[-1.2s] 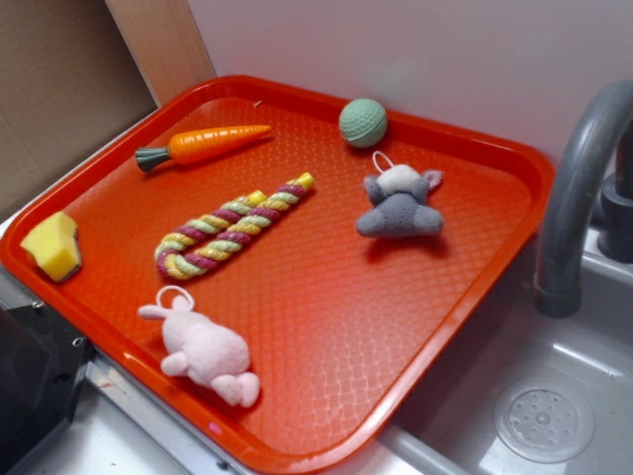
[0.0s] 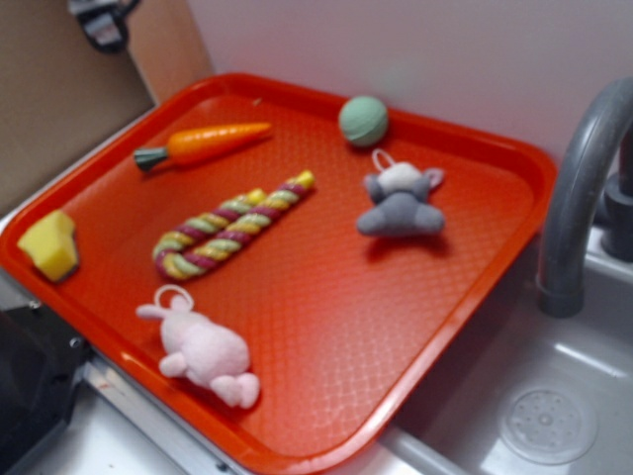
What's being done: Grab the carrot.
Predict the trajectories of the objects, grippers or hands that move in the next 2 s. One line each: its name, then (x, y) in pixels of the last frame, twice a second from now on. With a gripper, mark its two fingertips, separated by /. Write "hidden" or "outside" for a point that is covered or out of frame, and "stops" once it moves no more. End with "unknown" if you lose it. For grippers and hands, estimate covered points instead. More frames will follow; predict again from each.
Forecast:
orange toy carrot: (203, 144) (203, 144) (200, 145) (197, 141) (202, 126)
robot's right gripper: outside/(121, 43) (179, 85)/(181, 125) (203, 132)/(206, 170) (187, 133)/(198, 162) (202, 106)/(220, 138)

